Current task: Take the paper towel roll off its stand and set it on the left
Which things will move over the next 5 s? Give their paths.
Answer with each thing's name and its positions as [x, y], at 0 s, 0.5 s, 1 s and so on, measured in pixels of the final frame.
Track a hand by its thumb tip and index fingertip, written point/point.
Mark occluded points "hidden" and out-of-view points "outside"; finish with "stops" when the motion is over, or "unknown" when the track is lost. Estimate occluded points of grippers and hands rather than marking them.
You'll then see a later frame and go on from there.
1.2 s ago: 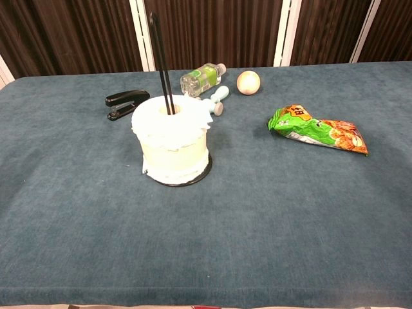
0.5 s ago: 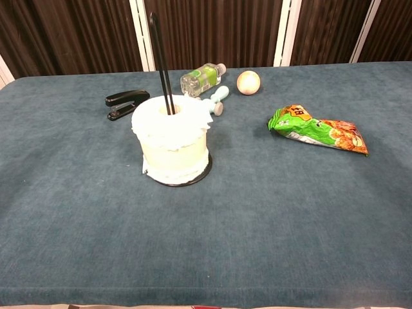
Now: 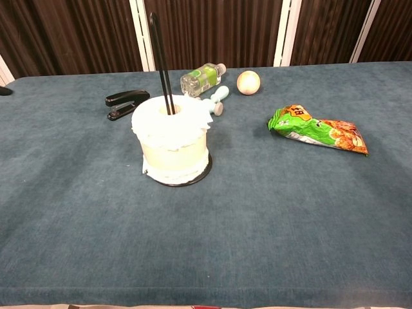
white paper towel roll: [173, 138] [173, 138] [173, 138] [180, 138] [193, 137] [205, 139] [203, 134] [165, 61] [76, 8] [23, 46] [8, 120]
black wire towel stand: [170, 107] [170, 107] [170, 107] [176, 106] [187, 105] [201, 107] [204, 108] [181, 104] [166, 101] stops
left robot hand: [0, 162]/[12, 92] [65, 152]/[87, 89] [120, 151]/[136, 93] [153, 150]/[167, 95] [181, 146]/[190, 93] [202, 140]/[203, 96] [200, 126]/[202, 95] outside outside outside outside

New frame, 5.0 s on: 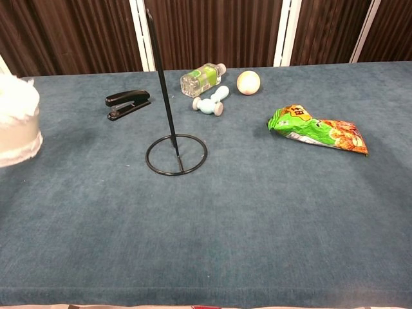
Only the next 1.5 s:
white paper towel roll: [8, 120] [9, 149] stops

